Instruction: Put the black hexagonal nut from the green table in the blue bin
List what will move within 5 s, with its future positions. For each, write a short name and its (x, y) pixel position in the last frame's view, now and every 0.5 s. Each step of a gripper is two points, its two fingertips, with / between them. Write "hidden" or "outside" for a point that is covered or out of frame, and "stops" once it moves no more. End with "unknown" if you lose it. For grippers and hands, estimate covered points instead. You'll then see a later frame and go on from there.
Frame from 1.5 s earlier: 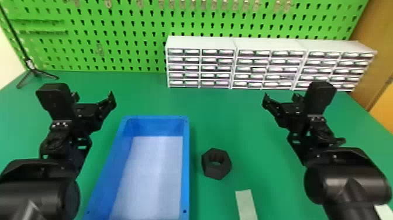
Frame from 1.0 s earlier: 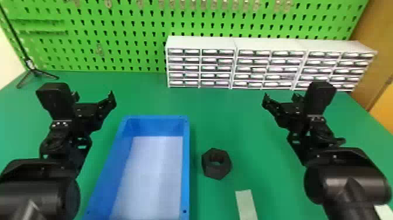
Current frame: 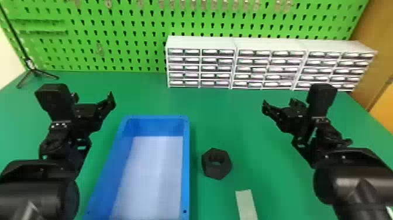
robot's right gripper: (264, 100)/(289, 99) (262, 119)/(283, 114) (262, 136)/(280, 123) (257, 152)/(269, 133) (254, 163)/(261, 141) (253, 169)/(258, 146) (250, 171)/(255, 148) (250, 170)/(255, 147) (250, 170)/(255, 147) (248, 169)/(253, 147) (232, 167)/(236, 142)

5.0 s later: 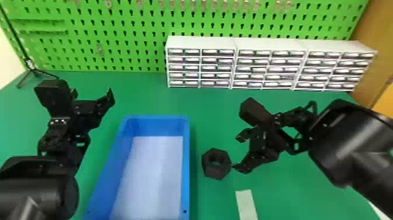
black hexagonal nut: (216, 163) (216, 163) (216, 163) (216, 163) (216, 163) (216, 163) (217, 163) (218, 162) (218, 161) (223, 143) (228, 122)
robot's right gripper: (232, 167)/(236, 142) (224, 166)/(226, 139) (221, 172)/(220, 145) (220, 178)/(217, 151) (214, 185)/(211, 158) (219, 190)/(216, 164) (218, 186)/(216, 170) (217, 179)/(216, 171) (218, 177)/(217, 170) (220, 159)/(220, 152) (223, 137)/(224, 130)

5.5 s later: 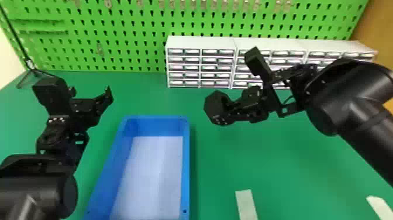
black hexagonal nut: (219, 107) (183, 85) (169, 98) (154, 112) (144, 127) (147, 148) (149, 170) (151, 187) (150, 183) (149, 180) (149, 179)
robot's right gripper: (213, 121)/(215, 115) (177, 101)/(179, 95) (149, 123)/(150, 115) (145, 135)/(146, 126) (142, 142)/(141, 133) (143, 143)/(142, 133) (151, 149)/(147, 120) (152, 149)/(148, 119) (152, 149)/(148, 119) (156, 138)/(154, 109) (179, 100)/(183, 75)

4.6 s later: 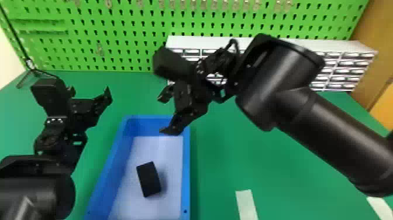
robot's left gripper: (73, 87)/(105, 87) (73, 86)/(106, 86) (73, 86)/(106, 86) (73, 86)/(106, 86) (74, 87)/(106, 87) (76, 88)/(108, 88) (77, 88)/(109, 88) (79, 89)/(111, 88) (83, 90)/(114, 89) stops
robot's right gripper: (159, 133)/(158, 104) (184, 93)/(190, 70) (200, 78)/(211, 59) (223, 68)/(239, 56) (241, 68)/(261, 61) (257, 75)/(280, 72) (259, 83)/(283, 83) (261, 90)/(285, 92) (261, 93)/(285, 95) stops

